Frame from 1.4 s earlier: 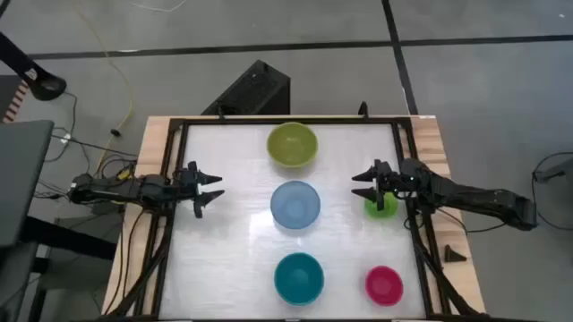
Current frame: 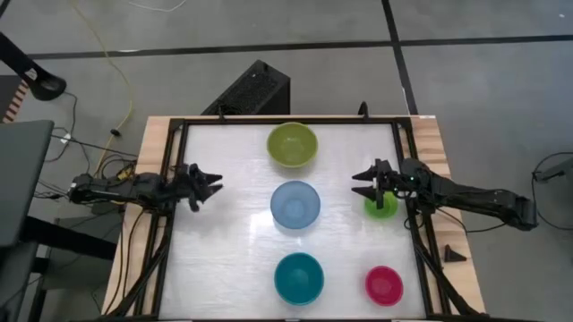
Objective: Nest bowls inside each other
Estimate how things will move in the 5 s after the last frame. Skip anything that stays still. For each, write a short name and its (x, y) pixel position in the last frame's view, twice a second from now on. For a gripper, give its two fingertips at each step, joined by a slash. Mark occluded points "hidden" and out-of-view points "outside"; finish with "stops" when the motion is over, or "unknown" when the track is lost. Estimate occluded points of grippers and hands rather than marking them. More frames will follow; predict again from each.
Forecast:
light blue bowl: (295, 205) (295, 205) (295, 205) (295, 205) (295, 205) (295, 205) (289, 190) (282, 175) (284, 152) (288, 135) (292, 140)
robot's left gripper: (222, 176)/(222, 184) (212, 158)/(208, 154) (190, 136)/(180, 139) (222, 139)/(222, 148) (229, 146)/(229, 154) stops
robot's right gripper: (351, 189)/(352, 177) (357, 162)/(353, 166) (408, 115)/(392, 112) (318, 186)/(311, 175) (307, 243)/(300, 225) (306, 233)/(301, 217) (304, 221)/(303, 220) (282, 195)/(282, 193) (283, 153)/(283, 151) stops

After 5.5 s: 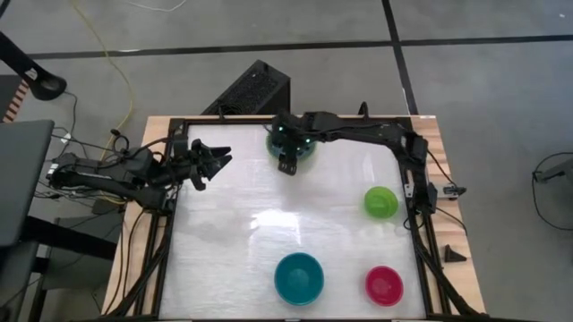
teal bowl: (299, 278) (299, 278) (299, 278) (299, 278) (297, 279) (295, 279) (315, 225) (297, 157) (287, 138) (289, 145) (295, 146)
robot's left gripper: (230, 148)/(231, 156) (233, 154)/(233, 162) (245, 180)/(245, 188) (265, 247)/(268, 253) (281, 264)/(286, 270) (286, 267)/(289, 271) (317, 225)/(317, 225) (292, 145)/(292, 145) (275, 129)/(275, 129) (279, 141)/(280, 141) (287, 129)/(293, 129)
robot's right gripper: (278, 162)/(282, 151) (298, 187)/(300, 174) (307, 244)/(312, 229) (328, 236)/(337, 222) (359, 250)/(369, 238) (371, 275)/(381, 264) (374, 280)/(384, 271) (375, 261)/(386, 252) (369, 226)/(380, 217) (372, 206)/(383, 199) (371, 216)/(381, 209)

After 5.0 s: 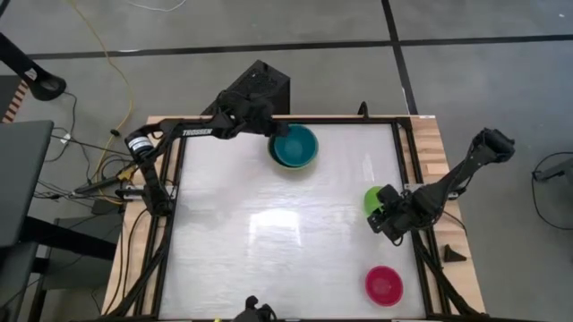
small bright green bowl: (381, 203) (380, 203) (353, 181) (327, 158) (297, 147) stops
robot's left gripper: (287, 129)/(293, 129) (288, 118)/(294, 116) (281, 102)/(285, 101) (255, 109)/(261, 111) (249, 123)/(257, 126) (247, 124)/(255, 127) (247, 125)/(255, 129) (246, 135)/(253, 141) (250, 138)/(257, 145) stops
robot's right gripper: (371, 216)/(381, 209) (363, 216)/(372, 209) (351, 217)/(352, 217) (318, 168)/(318, 167) (291, 156)/(291, 155) (287, 152)/(288, 151) (285, 153)/(291, 143) (334, 198)/(337, 182) (378, 256)/(388, 242) (396, 283)/(406, 270) (393, 285)/(402, 274)

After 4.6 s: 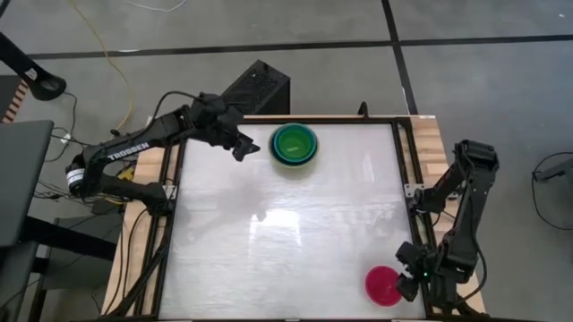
pink bowl: (384, 285) (371, 281) (358, 277) (322, 201) (303, 152) (293, 143) stops
robot's left gripper: (254, 141)/(260, 148) (254, 141)/(261, 147) (254, 140)/(262, 146) (254, 140)/(262, 146) (254, 139)/(261, 145) (253, 138)/(261, 143) (253, 138)/(261, 143) (250, 129)/(257, 135) (204, 111)/(207, 120) (175, 127)/(178, 137) (191, 146)/(190, 154)
robot's right gripper: (397, 285)/(407, 273) (390, 284)/(399, 274) (364, 269)/(365, 268) (325, 196)/(326, 194) (314, 141)/(315, 141) (300, 136)/(301, 135) (300, 137)/(307, 132) (299, 120)/(307, 111) (318, 135)/(321, 128) (365, 142)/(364, 138) (377, 156)/(375, 152)

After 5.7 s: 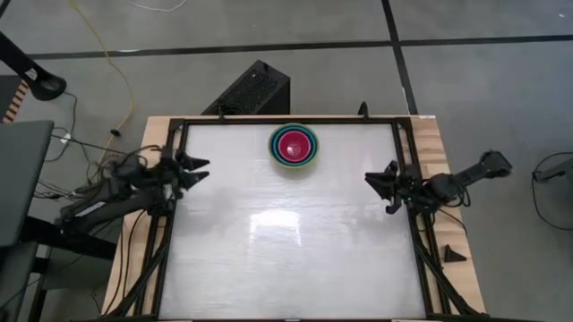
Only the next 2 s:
robot's left gripper: (208, 162)/(208, 172) (226, 175)/(224, 183) (228, 182)/(228, 190) (230, 190)/(231, 200) (230, 191)/(231, 201)
robot's right gripper: (365, 177)/(365, 172) (359, 189)/(359, 185) (356, 193)/(357, 188) (352, 202)/(354, 196) (352, 205)/(353, 199)

